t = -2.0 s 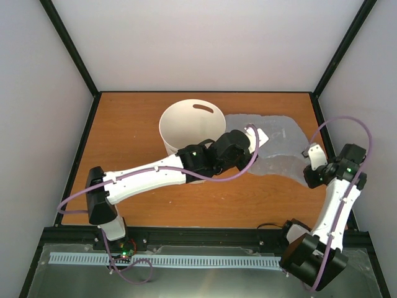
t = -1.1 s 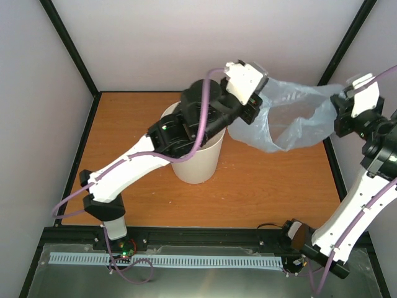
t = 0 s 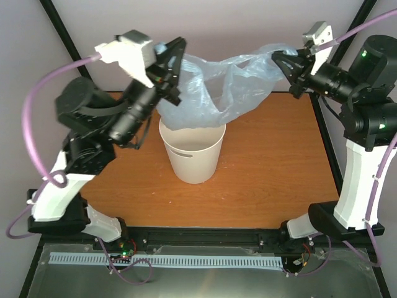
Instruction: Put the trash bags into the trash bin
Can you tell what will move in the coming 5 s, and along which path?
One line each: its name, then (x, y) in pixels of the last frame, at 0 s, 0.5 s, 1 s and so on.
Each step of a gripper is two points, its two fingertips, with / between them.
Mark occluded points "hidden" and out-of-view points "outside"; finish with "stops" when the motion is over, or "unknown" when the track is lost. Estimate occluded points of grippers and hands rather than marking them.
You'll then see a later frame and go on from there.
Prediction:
translucent blue plastic trash bag: (220, 88) (202, 96) (185, 105) (201, 110) (211, 105) (211, 104) (207, 104) (207, 105) (210, 110) (213, 114) (212, 113)
robot's left gripper: (183, 40)/(183, 40) (120, 16)/(120, 16) (187, 27)/(187, 27) (211, 39)/(211, 39) (212, 43)/(212, 43) (206, 46)/(226, 55) (147, 63)/(175, 76) (130, 98)/(154, 99) (157, 106)/(174, 110) (169, 119)/(184, 123) (145, 107)/(168, 112)
robot's right gripper: (273, 56)/(274, 55) (218, 82)/(218, 81) (226, 93)/(227, 92) (249, 97)/(249, 96) (272, 93)/(272, 93) (265, 99)/(265, 99) (263, 95)/(263, 94) (263, 100)/(264, 99) (264, 100)/(265, 99) (261, 100)/(261, 100) (259, 101)/(259, 101)

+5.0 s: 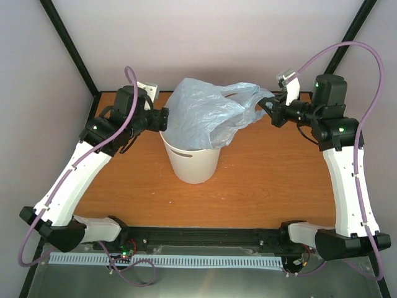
translucent blue plastic trash bag: (212, 113) (215, 115) (217, 115) (215, 115) (213, 114) (205, 112) (200, 116) (202, 118) (213, 125) (218, 134) (220, 136)
white plastic trash bin: (192, 141) (192, 141) (192, 141) (192, 141) (192, 141) (192, 141) (192, 141) (194, 142) (208, 148) (213, 158) (213, 158)
robot's left gripper: (144, 107)/(167, 112) (154, 101)/(174, 105) (168, 104)/(185, 108) (145, 98)/(166, 101) (165, 107)/(181, 111) (153, 105)/(173, 109) (137, 111)/(158, 114) (161, 123)/(171, 125) (179, 134)/(186, 136) (165, 136)/(181, 140) (174, 151)/(176, 153)
robot's right gripper: (259, 101)/(259, 101) (258, 103)/(258, 103) (257, 105)/(258, 105) (254, 105)/(255, 105) (251, 107)/(251, 106) (236, 111)/(237, 111) (223, 110)/(223, 110) (227, 112)/(228, 112) (241, 106)/(241, 106) (243, 112)/(243, 112) (245, 115)/(245, 114)

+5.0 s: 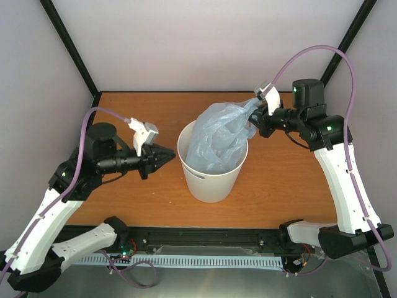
translucent blue plastic trash bag: (220, 136) (222, 134) (226, 125) (229, 126) (231, 129) (232, 130) (229, 127) (224, 126) (222, 130) (224, 137) (227, 139)
white plastic trash bin: (213, 158) (214, 157) (221, 145) stops
robot's left gripper: (176, 154)/(177, 155) (210, 197)/(211, 199) (224, 174)/(225, 176) (233, 177)/(237, 192) (227, 95)/(247, 114) (230, 95)/(247, 115) (216, 91)/(228, 101) (195, 92)/(204, 97) (171, 120)/(179, 123) (180, 136)/(183, 138) (195, 142)/(196, 143)
robot's right gripper: (245, 115)/(245, 115) (243, 118)/(244, 117) (244, 118)/(245, 117) (252, 121)/(253, 120) (252, 125)/(253, 125) (250, 128)/(251, 127) (248, 131)/(249, 130) (253, 134)/(253, 133) (259, 142)/(260, 140) (261, 154)/(262, 153) (260, 157)/(262, 156)

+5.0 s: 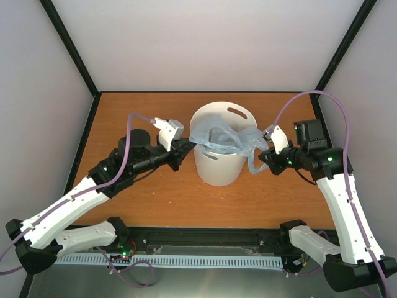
translucent blue plastic trash bag: (227, 139) (231, 137) (233, 135) (231, 134) (228, 132) (228, 133) (222, 140) (220, 142) (218, 142) (215, 142) (210, 142)
robot's left gripper: (195, 142)/(196, 142) (191, 142)/(194, 144) (184, 136)/(196, 147) (196, 125)/(211, 139) (191, 122)/(205, 131) (200, 124)/(200, 124) (188, 142)/(188, 142) (191, 148)/(191, 148) (177, 145)/(192, 151) (162, 153)/(179, 163) (143, 135)/(162, 150)
robot's right gripper: (260, 157)/(261, 156) (266, 159)/(282, 146) (263, 172)/(271, 157) (256, 163)/(265, 149) (253, 154)/(256, 149) (255, 159)/(256, 159) (256, 169)/(256, 168) (253, 168)/(254, 167) (255, 177)/(264, 160) (261, 174)/(272, 156) (254, 167)/(264, 149)

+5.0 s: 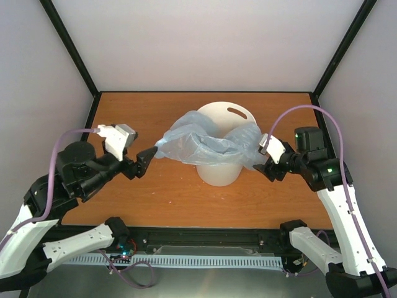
translucent blue plastic trash bag: (210, 142) (210, 142) (213, 142) (218, 141) (219, 138) (222, 134) (222, 132) (222, 133) (221, 135) (219, 141) (220, 142)
white plastic trash bin: (223, 143) (223, 143) (223, 143) (223, 143) (223, 143) (223, 143) (223, 143) (223, 143) (223, 143) (224, 150) (224, 151)
robot's left gripper: (139, 134)/(158, 148) (159, 134)/(170, 157) (176, 132)/(189, 152) (178, 131)/(189, 143) (184, 124)/(184, 124) (188, 110)/(188, 110) (185, 105)/(185, 105) (187, 119)/(188, 119) (186, 136)/(186, 136) (163, 131)/(176, 132) (162, 147)/(177, 149)
robot's right gripper: (254, 167)/(265, 149) (257, 156)/(261, 150) (260, 149)/(263, 145) (259, 146)/(260, 145) (259, 133)/(260, 133) (262, 127)/(263, 126) (256, 123)/(257, 122) (251, 125)/(251, 125) (250, 137)/(250, 137) (258, 143)/(266, 138) (258, 157)/(271, 148)

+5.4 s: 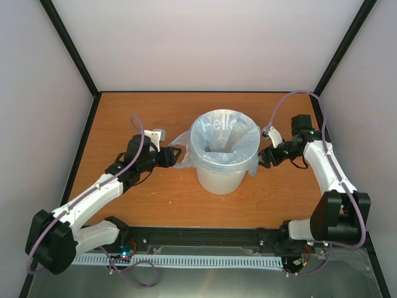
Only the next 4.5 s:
translucent blue plastic trash bag: (221, 142) (223, 142) (224, 143) (223, 144) (223, 145) (223, 145) (223, 145) (213, 148) (205, 151) (203, 152)
white plastic trash bin: (224, 151) (224, 151) (224, 151) (224, 151) (224, 151) (224, 151) (224, 151) (214, 154) (206, 156) (203, 157)
robot's left gripper: (169, 150)/(181, 150) (184, 154)/(184, 154) (185, 166)/(185, 166) (184, 169)/(184, 169) (174, 169)/(183, 169) (166, 159)/(180, 159) (165, 123)/(181, 127) (170, 126)/(183, 133) (179, 117)/(192, 126) (206, 142)/(216, 151)
robot's right gripper: (253, 160)/(263, 153) (251, 156)/(251, 155) (253, 161)/(253, 161) (256, 165)/(256, 165) (260, 165)/(266, 161) (266, 163)/(278, 156) (265, 145)/(277, 139) (254, 149)/(265, 142) (246, 165)/(256, 154) (263, 150)/(276, 144)

